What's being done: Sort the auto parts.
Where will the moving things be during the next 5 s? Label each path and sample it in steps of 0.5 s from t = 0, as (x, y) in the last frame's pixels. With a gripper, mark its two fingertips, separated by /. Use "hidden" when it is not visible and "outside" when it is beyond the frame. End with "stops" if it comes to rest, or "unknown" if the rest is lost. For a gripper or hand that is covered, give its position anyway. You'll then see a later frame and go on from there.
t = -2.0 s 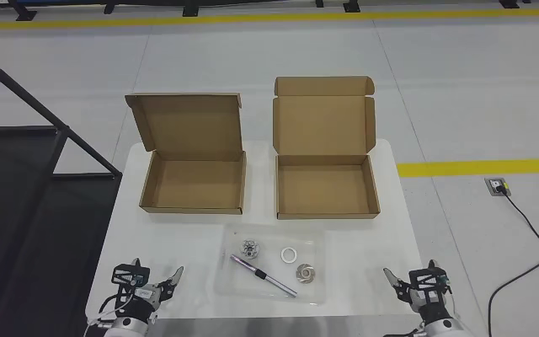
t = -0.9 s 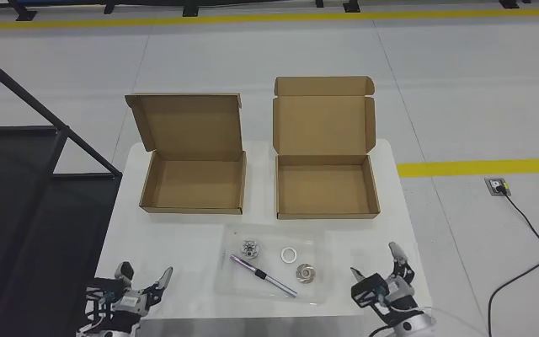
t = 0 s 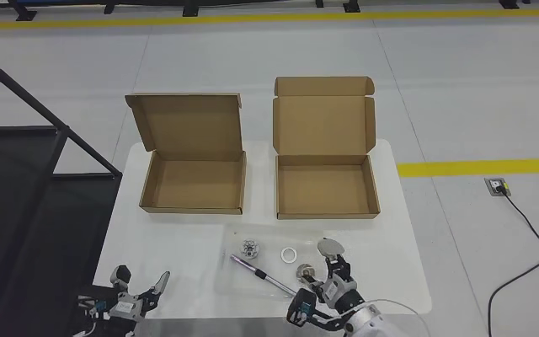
round silver hub: (249, 249) (249, 249) (249, 249) hidden hidden hidden hidden hidden hidden hidden (244, 233)
robot's left gripper: (117, 267)/(169, 274) (113, 271)/(162, 274) (114, 270)/(163, 273) (131, 270)/(178, 274) (143, 267)/(192, 277) (160, 266)/(207, 280) (178, 263)/(223, 281) (171, 264)/(218, 280) (166, 264)/(212, 277) (165, 263)/(211, 277) (157, 263)/(205, 276)
robot's right gripper: (302, 280)/(325, 239) (258, 283)/(277, 229) (253, 289)/(270, 234) (226, 284)/(246, 233) (231, 276)/(260, 232) (237, 274)/(267, 234) (237, 275)/(267, 235) (237, 274)/(266, 235) (234, 270)/(263, 234) (241, 258)/(253, 243) (233, 245)/(247, 226)

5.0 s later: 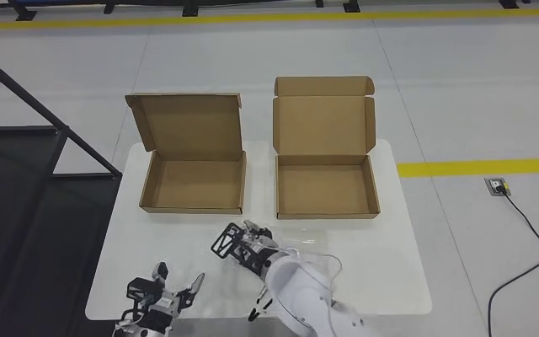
round silver hub: (244, 233) hidden hidden (296, 171) (299, 175) (302, 182) (304, 185) stops
robot's left gripper: (157, 263)/(205, 276) (131, 268)/(179, 273) (137, 263)/(185, 271) (140, 264)/(189, 274) (142, 265)/(191, 276) (144, 266)/(193, 277) (144, 267)/(193, 279) (143, 267)/(192, 279) (143, 266)/(192, 279) (145, 264)/(194, 277) (145, 263)/(194, 273)
robot's right gripper: (233, 245)/(247, 226) (226, 211)/(241, 193) (232, 203)/(248, 186) (267, 171)/(286, 162) (288, 171)/(305, 166) (293, 182)/(310, 179) (287, 187)/(316, 180) (269, 175)/(310, 163) (259, 195)/(304, 170) (250, 205)/(291, 169) (242, 248)/(264, 198)

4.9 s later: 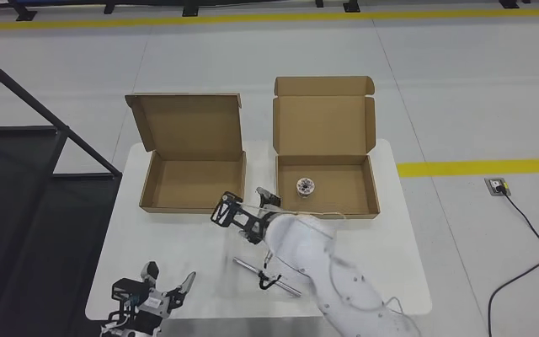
metal shaft with black band: (267, 277) (267, 277) (267, 277) (267, 302) (269, 296) (269, 296) (255, 281) (255, 271) (257, 267) (258, 268) (266, 271)
thin silver ring: hidden hidden hidden hidden hidden (289, 270) (284, 265) (284, 258) (284, 255) hidden hidden
metal impeller: hidden hidden hidden hidden hidden (308, 286) (296, 286) (294, 280) (294, 276) (296, 275) hidden
clear plastic tray: (275, 264) (275, 264) (275, 264) (272, 291) (273, 290) (273, 290) (264, 279) (264, 269) (265, 264) (266, 265) (275, 262)
robot's left gripper: (147, 263)/(196, 274) (145, 263)/(194, 273) (145, 264)/(193, 273) (152, 262)/(201, 275) (149, 265)/(198, 277) (147, 265)/(196, 276) (146, 264)/(195, 275) (146, 264)/(195, 274) (149, 259)/(198, 267) (165, 256)/(212, 269) (176, 260)/(221, 280)
robot's right gripper: (240, 237)/(266, 188) (243, 252)/(264, 201) (243, 270)/(261, 224) (240, 268)/(262, 221) (255, 269)/(271, 222) (261, 262)/(269, 230) (266, 239)/(267, 238) (270, 230)/(270, 229) (263, 238)/(272, 213) (250, 263)/(265, 214) (245, 274)/(268, 228)

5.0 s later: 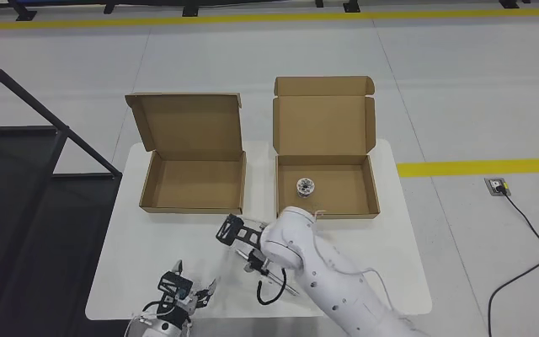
robot's left gripper: (176, 260)/(221, 280) (165, 259)/(212, 275) (161, 259)/(208, 274) (158, 260)/(206, 274) (156, 261)/(205, 274) (155, 261)/(204, 274) (155, 260)/(204, 273) (155, 258)/(203, 271) (157, 257)/(205, 271) (160, 256)/(208, 271) (156, 257)/(204, 271)
robot's right gripper: (245, 274)/(268, 228) (248, 273)/(268, 243) (255, 273)/(270, 253) (257, 277)/(271, 258) (259, 277)/(270, 262) (258, 276)/(269, 262) (259, 276)/(270, 263) (263, 264)/(264, 262) (268, 260)/(269, 258) (275, 236)/(277, 233) (275, 231)/(276, 229)

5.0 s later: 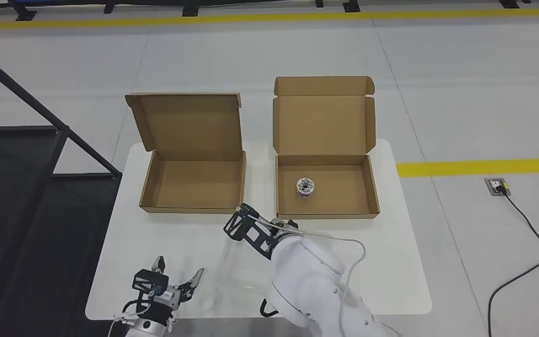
metal shaft with black band: hidden (320, 162) (332, 152) (338, 163) (341, 176) (341, 179) (340, 188) (339, 195) (339, 198) (338, 201) (336, 205)
open cardboard box: (325, 150) (325, 150) (325, 150) (325, 150) (325, 150) (325, 150) (328, 152) (331, 156) stops
robot's right gripper: (275, 231)/(276, 229) (301, 178)/(304, 177) (329, 144)/(331, 144) (334, 160)/(336, 160) (336, 174)/(338, 174) (336, 176)/(338, 176) (334, 185)/(336, 184) (334, 193)/(336, 192) (334, 199)/(335, 197) (334, 198)/(336, 196) (329, 204)/(340, 198)

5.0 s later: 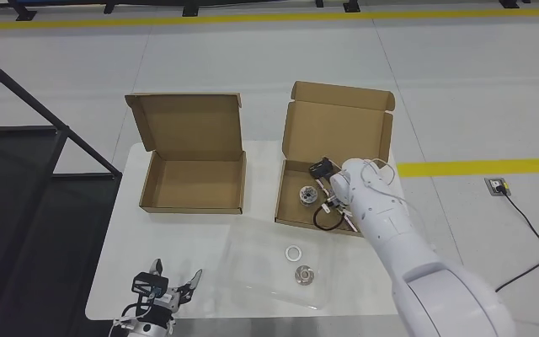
robot's right gripper: (329, 204)/(340, 198) (329, 199)/(341, 192) (321, 187)/(334, 179) (314, 187)/(326, 179) (290, 204)/(327, 170) (280, 230)/(310, 189) (277, 278)/(300, 235) (281, 274)/(304, 233) (280, 276)/(302, 241) (281, 267)/(304, 240) (283, 266)/(303, 240)

